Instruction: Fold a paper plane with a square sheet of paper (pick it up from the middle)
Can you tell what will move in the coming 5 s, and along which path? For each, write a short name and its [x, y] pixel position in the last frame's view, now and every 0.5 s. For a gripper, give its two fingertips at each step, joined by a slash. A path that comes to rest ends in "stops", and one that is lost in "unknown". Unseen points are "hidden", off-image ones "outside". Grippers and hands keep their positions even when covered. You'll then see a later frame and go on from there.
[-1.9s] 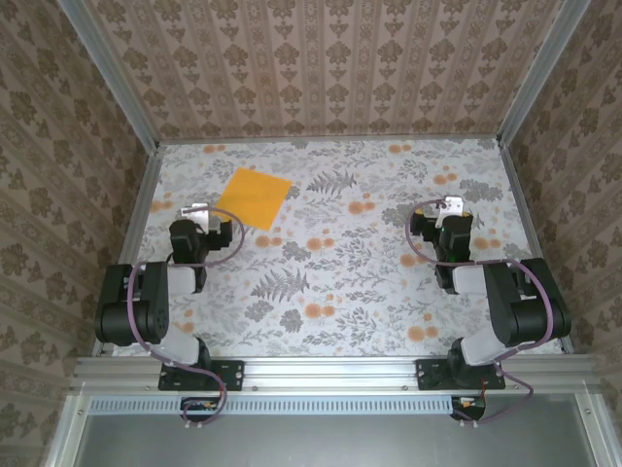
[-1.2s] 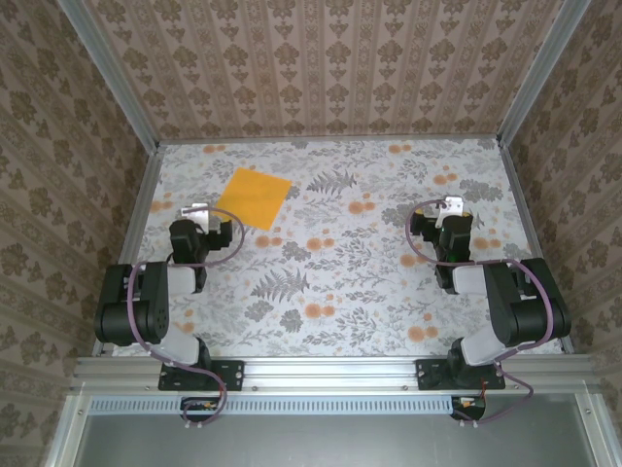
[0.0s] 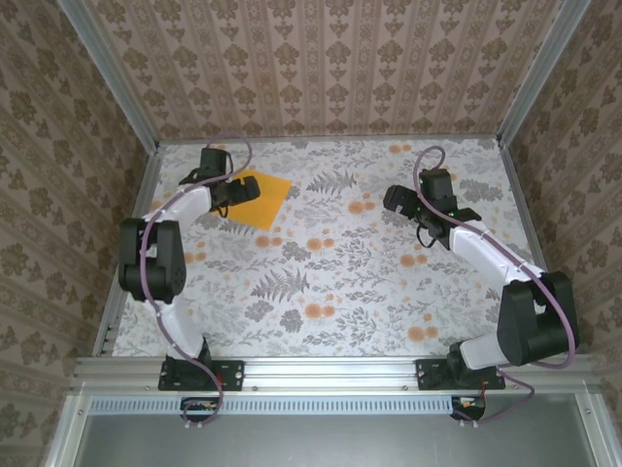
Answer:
orange square paper sheet: [253, 197] [253, 197] [279, 223] [302, 246] [313, 253] [324, 260] [334, 266] [345, 272] [358, 278] stops
robot's left gripper: [223, 200]/[251, 191] [242, 214]/[268, 205] [267, 242]/[293, 230] [276, 241]/[298, 223] [233, 231]/[254, 211] [227, 235]/[249, 214] [215, 236]/[238, 214] [211, 236]/[235, 214] stops
robot's right gripper: [392, 196]/[422, 209] [376, 205]/[405, 216] [376, 211]/[406, 222] [341, 237]/[352, 239] [294, 263]/[304, 262] [324, 284]/[335, 280] [305, 254]/[320, 252] [298, 263]/[312, 261] [323, 289]/[343, 284] [336, 271]/[370, 269] [336, 277]/[369, 277]

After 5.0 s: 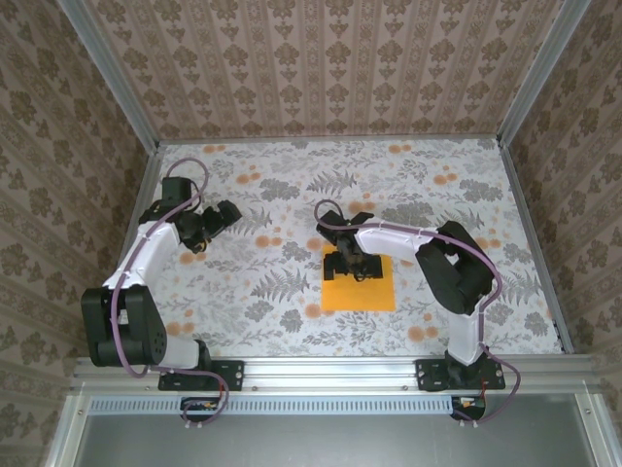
orange square paper sheet: [358, 278] [359, 277] [354, 274] [313, 258] [327, 265] stops
robot's left gripper: [210, 239]/[235, 218] [210, 239]/[235, 218] [226, 246]/[249, 228] [251, 243]/[272, 228] [263, 245]/[283, 232] [279, 246]/[292, 237] [312, 248]/[315, 246] [317, 253]/[317, 253] [316, 255]/[316, 255] [315, 255]/[315, 255] [311, 246]/[314, 244]
robot's right gripper: [336, 277]/[369, 277] [338, 278]/[369, 278] [341, 273]/[353, 273] [311, 254]/[318, 256] [324, 264]/[339, 265] [329, 266]/[345, 266] [330, 265]/[345, 266] [329, 264]/[345, 266] [328, 257]/[346, 260] [331, 261]/[346, 265] [334, 265]/[345, 268]

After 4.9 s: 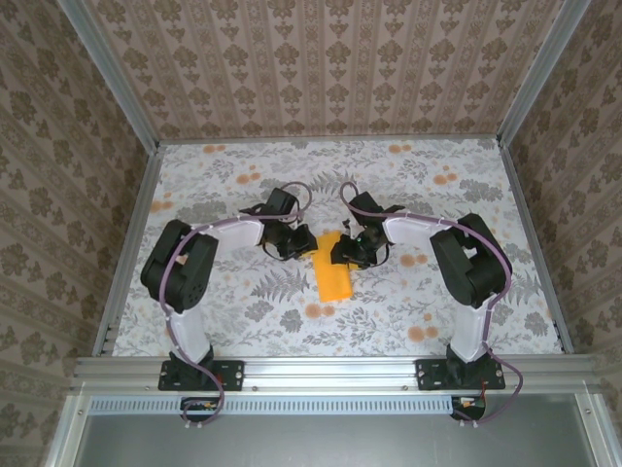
robot's left gripper: [312, 251]/[315, 250] [299, 249]/[303, 247] [298, 246]/[302, 244] [301, 247]/[304, 245] [310, 253]/[312, 251] [315, 253]/[317, 252] [316, 258]/[317, 257] stops
robot's right gripper: [334, 265]/[345, 267] [333, 267]/[346, 269] [332, 268]/[346, 269] [332, 269]/[346, 269] [332, 270]/[347, 270] [332, 269]/[347, 270] [332, 269]/[347, 270] [332, 265]/[347, 266] [331, 254]/[335, 255] [327, 261]/[329, 261] [332, 262]/[334, 263]

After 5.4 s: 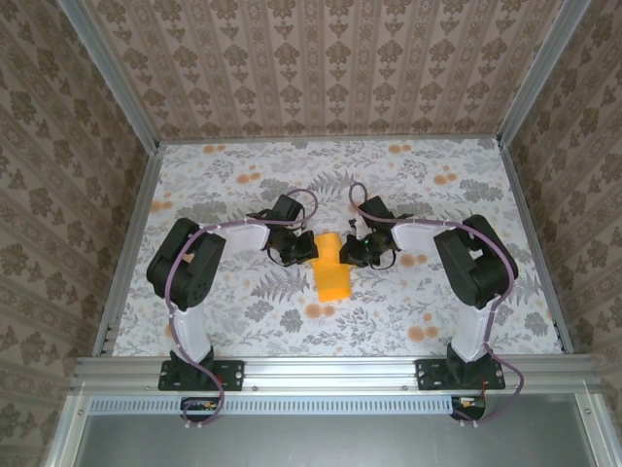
robot's right gripper: [341, 262]/[343, 263] [330, 247]/[330, 247] [332, 251]/[332, 251] [345, 239]/[345, 239] [331, 247]/[331, 247] [342, 238]/[342, 238] [333, 256]/[333, 256] [343, 282]/[344, 282] [358, 286]/[358, 286] [334, 262]/[335, 262] [348, 277]/[348, 277]

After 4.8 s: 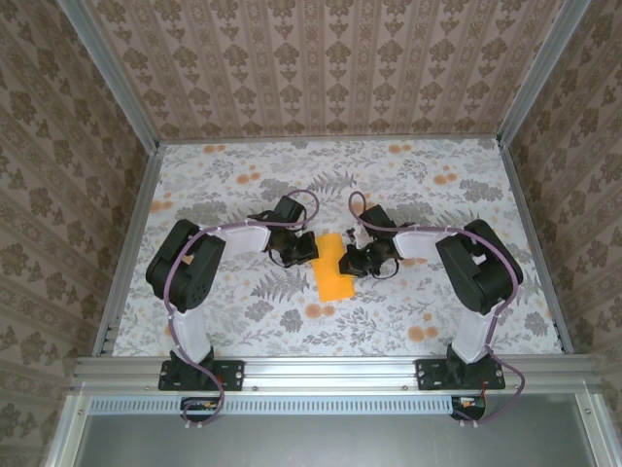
orange square paper sheet: [331, 267] [331, 267] [331, 267] [332, 267] [332, 267] [330, 267] [327, 267] [324, 265] [317, 256] [317, 250] [321, 251]
robot's left gripper: [313, 260]/[313, 260] [313, 260]/[313, 260] [313, 260]/[313, 260] [313, 260]/[313, 260] [313, 260]/[313, 260] [313, 259]/[313, 259] [313, 242]/[317, 241] [270, 243]/[281, 238] [241, 256]/[265, 246] [236, 259]/[266, 248] [244, 256]/[273, 246]
robot's right gripper: [340, 274]/[341, 274] [350, 276]/[351, 276] [343, 286]/[343, 286] [355, 291]/[355, 291] [337, 259]/[337, 260] [347, 272]/[347, 272] [342, 278]/[343, 278] [326, 280]/[327, 281] [311, 265]/[312, 265] [307, 230]/[311, 232] [325, 228]/[331, 230]

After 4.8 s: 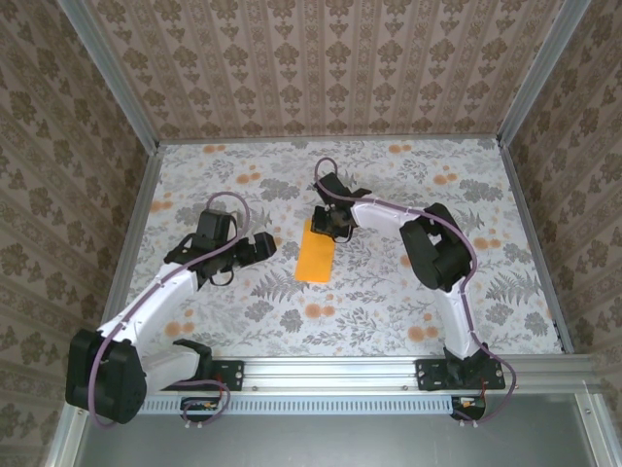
orange square paper sheet: [317, 250] [328, 252] [339, 253] [342, 251] [334, 252] [325, 254] stops
robot's left gripper: [241, 256]/[270, 246] [262, 259]/[288, 251] [316, 263]/[324, 260] [326, 261]/[332, 259] [311, 266]/[317, 265] [299, 261]/[304, 261] [321, 266]/[322, 265] stops
robot's right gripper: [317, 229]/[322, 231] [347, 232]/[353, 234] [352, 235]/[358, 239] [359, 240]/[365, 243] [358, 236]/[365, 239] [341, 245]/[344, 247] [332, 260]/[332, 260] [330, 262]/[330, 262] [330, 263]/[330, 263] [330, 264]/[330, 264] [346, 259]/[346, 260]

